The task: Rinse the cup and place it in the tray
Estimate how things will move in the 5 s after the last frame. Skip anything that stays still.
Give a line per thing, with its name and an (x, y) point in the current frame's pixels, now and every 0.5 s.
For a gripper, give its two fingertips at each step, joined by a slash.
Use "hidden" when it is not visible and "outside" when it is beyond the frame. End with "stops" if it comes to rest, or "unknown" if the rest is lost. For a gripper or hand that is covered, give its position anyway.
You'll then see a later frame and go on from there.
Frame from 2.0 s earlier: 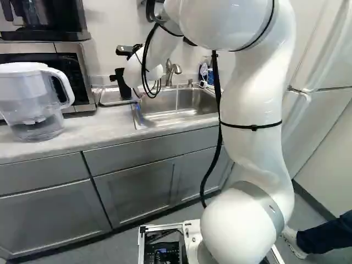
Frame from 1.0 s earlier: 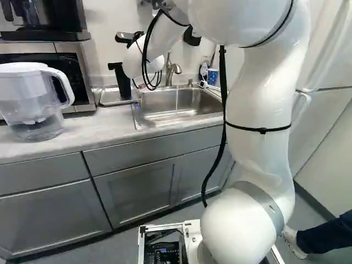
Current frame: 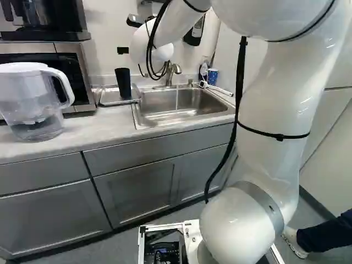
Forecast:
black two-finger gripper: (120, 51)/(142, 51) (131, 47)/(153, 46) (140, 45)/(161, 45) (145, 45)/(166, 44) (146, 45)/(167, 45) (146, 46)/(167, 45) (147, 46)/(167, 46) stops

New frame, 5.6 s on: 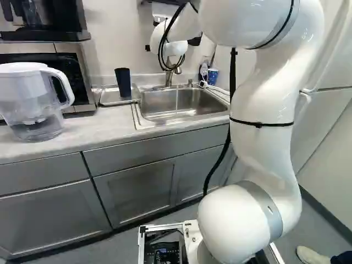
black two-finger gripper: (148, 50)/(168, 49) (151, 52)/(172, 51) (155, 54)/(176, 53) (158, 56)/(180, 54) (160, 66)/(184, 64) (163, 76)/(187, 74) (165, 84)/(189, 82) (163, 74)/(188, 73) (164, 60)/(188, 59) (164, 49)/(187, 48) (162, 43)/(184, 42)

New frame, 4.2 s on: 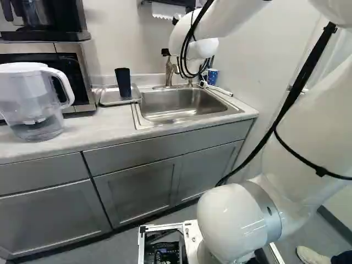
black two-finger gripper: (164, 54)/(188, 54) (164, 45)/(187, 44) (160, 42)/(182, 41) (153, 41)/(174, 41) (148, 44)/(168, 43) (146, 50)/(167, 50) (145, 55)/(166, 54) (147, 56)/(168, 55) (153, 57)/(175, 56) (161, 63)/(184, 62) (166, 79)/(191, 77)

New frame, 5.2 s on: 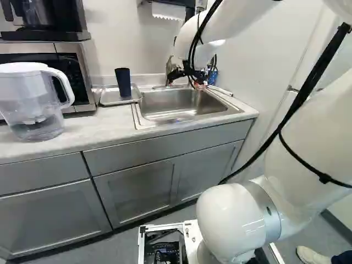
metal faucet handle: (169, 60) (169, 60) (169, 60) (169, 60) (172, 59) (179, 59) (179, 58) (176, 57) (173, 57) stops
black two-finger gripper: (169, 85)/(194, 84) (173, 96)/(197, 95) stops

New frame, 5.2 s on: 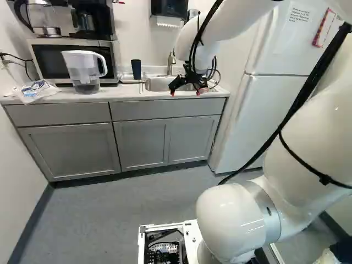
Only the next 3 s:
black two-finger gripper: (173, 96)/(198, 95) (173, 98)/(198, 97) (173, 101)/(199, 100) (173, 106)/(201, 104) (175, 111)/(203, 109) (176, 116)/(206, 114) (178, 121)/(209, 119)

